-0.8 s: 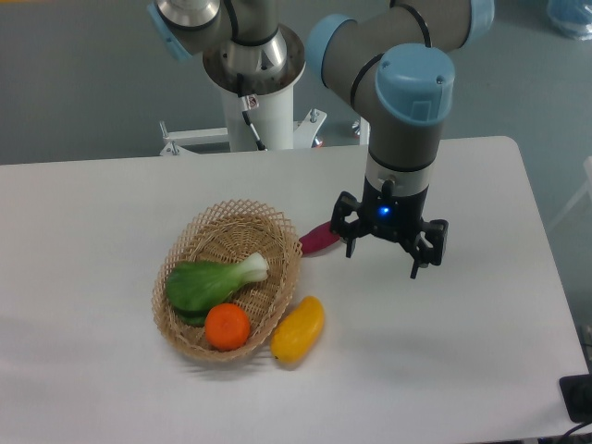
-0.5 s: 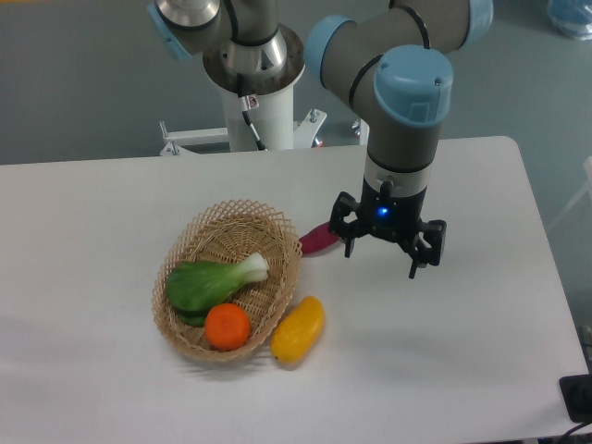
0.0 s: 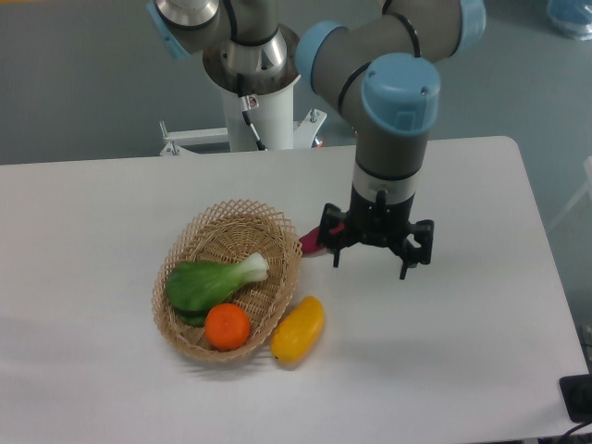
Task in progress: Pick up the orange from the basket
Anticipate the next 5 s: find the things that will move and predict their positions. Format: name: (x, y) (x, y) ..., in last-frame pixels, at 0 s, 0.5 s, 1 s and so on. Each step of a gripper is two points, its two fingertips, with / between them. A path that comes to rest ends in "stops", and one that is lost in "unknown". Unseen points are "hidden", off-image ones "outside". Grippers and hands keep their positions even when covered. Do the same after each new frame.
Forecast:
orange: (228, 327) (228, 327) (228, 327) (228, 327) (228, 327) (228, 327) (235, 326) (250, 324) (317, 302) (390, 270) (417, 257)
gripper: (404, 272)/(343, 260) (323, 282)/(266, 275) (251, 307)/(198, 303) (248, 318)/(196, 314) (252, 322)/(201, 319) (252, 326)/(202, 322) (249, 328)/(212, 325) (249, 331)/(212, 327) (320, 310)/(280, 301) (423, 278)/(384, 263) (443, 262)/(404, 245)

